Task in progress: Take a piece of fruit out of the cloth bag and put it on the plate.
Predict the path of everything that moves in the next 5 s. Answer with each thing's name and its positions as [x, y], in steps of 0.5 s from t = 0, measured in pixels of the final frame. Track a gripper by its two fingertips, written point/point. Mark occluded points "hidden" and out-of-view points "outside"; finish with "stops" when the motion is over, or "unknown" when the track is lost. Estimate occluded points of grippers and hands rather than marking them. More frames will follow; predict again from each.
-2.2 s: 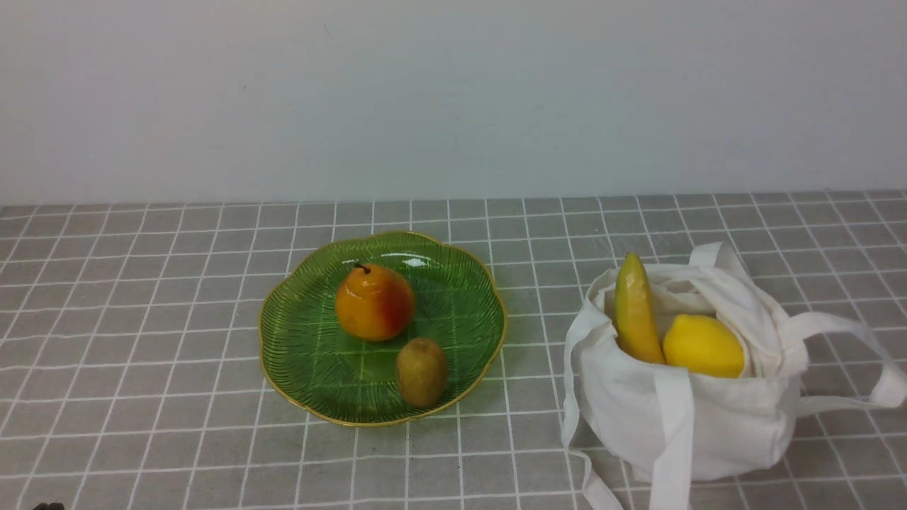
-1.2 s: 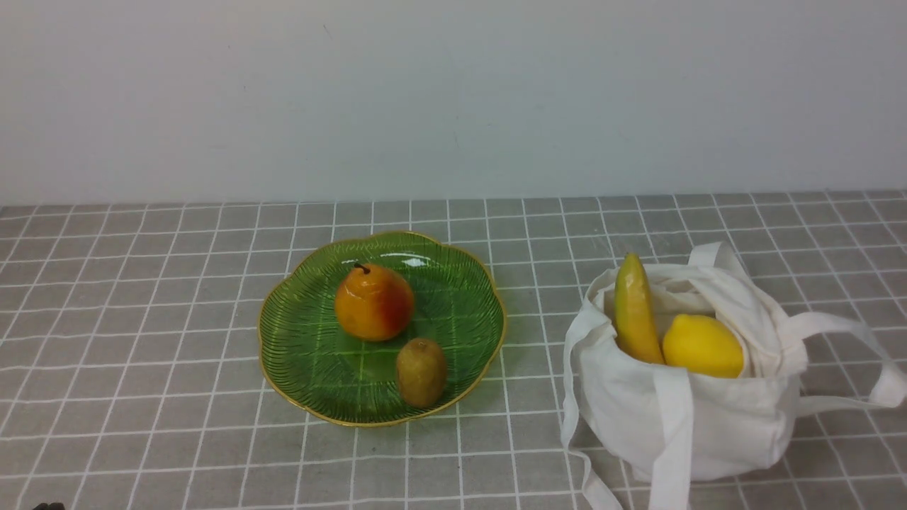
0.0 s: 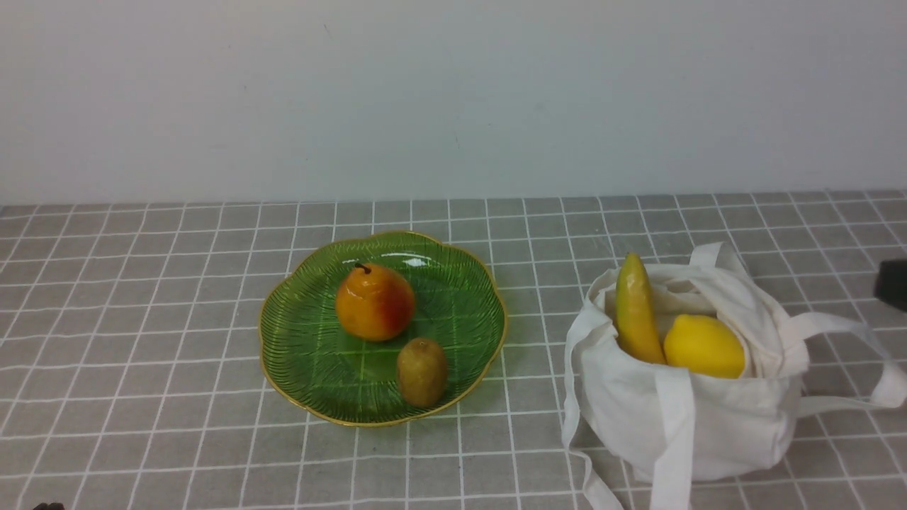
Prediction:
yellow lemon: [704, 348] [704, 348] [705, 350] [703, 353] [695, 350] [696, 350] hidden hidden [701, 264] [553, 176] [448, 287]
white cloth bag: [692, 377] [692, 377] [692, 377] [690, 376] [681, 374] [682, 374] [686, 375] [700, 382] [717, 388] stops
yellow banana: [636, 320] [636, 320] [637, 320] [639, 319] [638, 321] [637, 318] [637, 316] [652, 323] [667, 332] stops
robot's right gripper: [906, 275]/[906, 275] [768, 279]/[784, 277] [684, 330]/[742, 317] [685, 348]/[737, 325] [719, 315]/[721, 315] [698, 317]/[711, 312] [675, 357]/[720, 328] [704, 345]/[747, 322] [699, 284]/[748, 265] [502, 157]/[543, 136] [432, 276]/[468, 255]

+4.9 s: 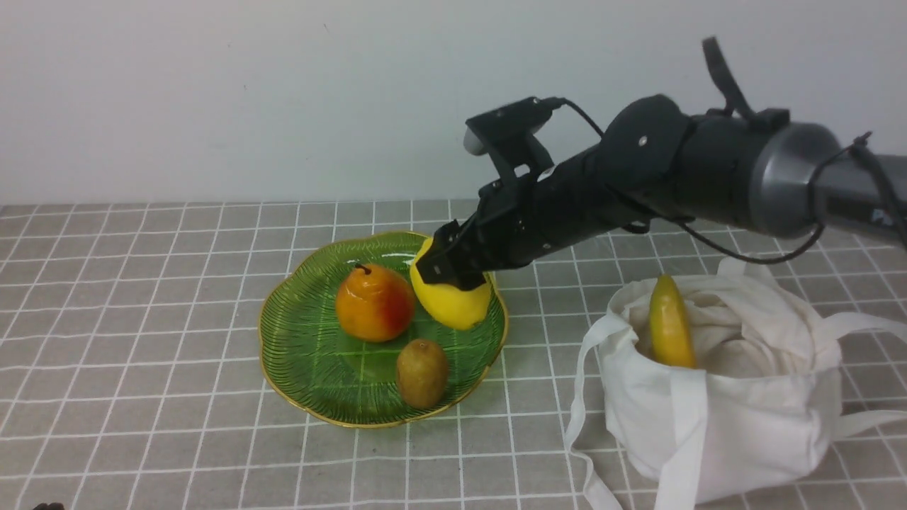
yellow lemon: [451, 283] [437, 303] [442, 323] [448, 321] stops
robot's right gripper: [430, 268]/[466, 246] [423, 276]/[476, 248] [647, 21]/[660, 17] outside outside outside outside outside stops

